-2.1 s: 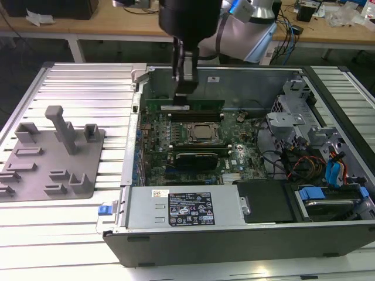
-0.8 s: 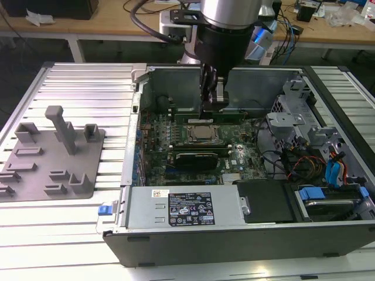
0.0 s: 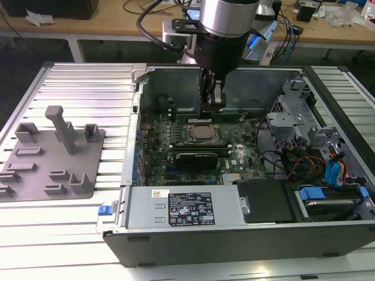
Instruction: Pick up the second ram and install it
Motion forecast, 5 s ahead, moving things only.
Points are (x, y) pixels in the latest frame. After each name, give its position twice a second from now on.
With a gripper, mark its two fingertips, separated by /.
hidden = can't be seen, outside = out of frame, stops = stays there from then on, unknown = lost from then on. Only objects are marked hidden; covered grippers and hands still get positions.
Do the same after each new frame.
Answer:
green RAM stick with white label: (208, 119) (207, 118) (206, 117) (205, 117) (205, 117) (205, 117) (204, 119) (204, 121) (204, 123) (204, 124) (203, 126)
gripper: (201, 126)/(201, 126) (199, 122)/(199, 122) (198, 123)/(198, 123) (198, 123)/(198, 123) (198, 123)/(198, 123) (198, 123)/(198, 123) (197, 125)/(197, 125) (197, 127)/(197, 127) (197, 130)/(197, 130) stops

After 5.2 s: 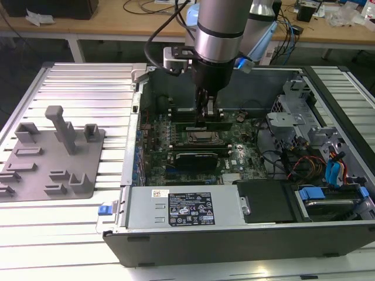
green RAM stick with white label: (203, 127) (203, 130) (203, 131) (203, 132) (203, 133) (203, 135) (203, 136) (203, 138) (202, 139) stops
gripper: (196, 133)/(196, 133) (196, 137)/(196, 137) (196, 138)/(196, 138) (196, 138)/(196, 138) (196, 140)/(196, 140) (196, 142)/(196, 142) (196, 142)/(196, 142) (196, 144)/(196, 144) (195, 146)/(195, 146) stops

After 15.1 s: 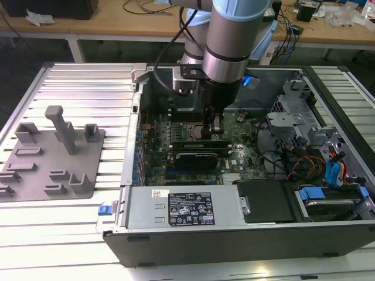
gripper: (202, 145)/(203, 147) (203, 146)/(203, 146) (204, 146)/(204, 146) (205, 146)/(205, 146) (206, 146)/(206, 146) (213, 146)/(213, 146) (218, 146)/(218, 146) (222, 147)/(222, 147) (223, 148)/(223, 148) stops

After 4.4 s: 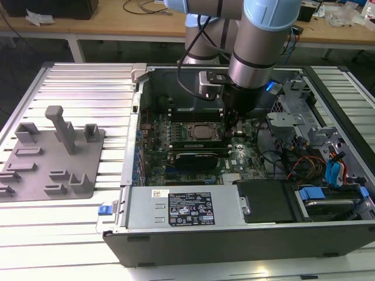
gripper: (223, 148)/(223, 148) (223, 150)/(223, 150) (223, 150)/(223, 150) (223, 151)/(223, 151) (223, 149)/(223, 149) (222, 147)/(222, 147) (204, 147)/(204, 147) (191, 148)/(191, 148) (189, 148)/(189, 148) stops

